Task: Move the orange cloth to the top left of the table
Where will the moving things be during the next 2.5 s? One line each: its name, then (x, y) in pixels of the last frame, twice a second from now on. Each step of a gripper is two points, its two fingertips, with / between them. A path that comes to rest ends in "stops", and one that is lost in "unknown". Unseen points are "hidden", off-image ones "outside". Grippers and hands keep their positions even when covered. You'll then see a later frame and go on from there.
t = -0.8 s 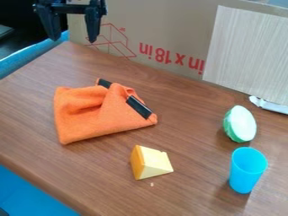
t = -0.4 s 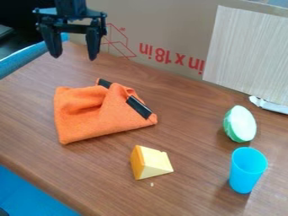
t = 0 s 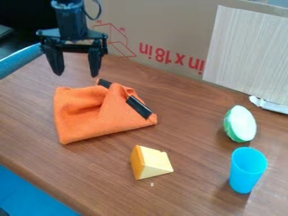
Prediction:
orange cloth: (100, 112) (100, 112) (99, 112) (104, 104) (112, 91) (121, 78)
black robot gripper: (59, 75)/(94, 77) (65, 91)/(98, 92) (71, 108)/(102, 107) (80, 107)/(109, 105) (91, 95)/(117, 92) (101, 83)/(125, 78)

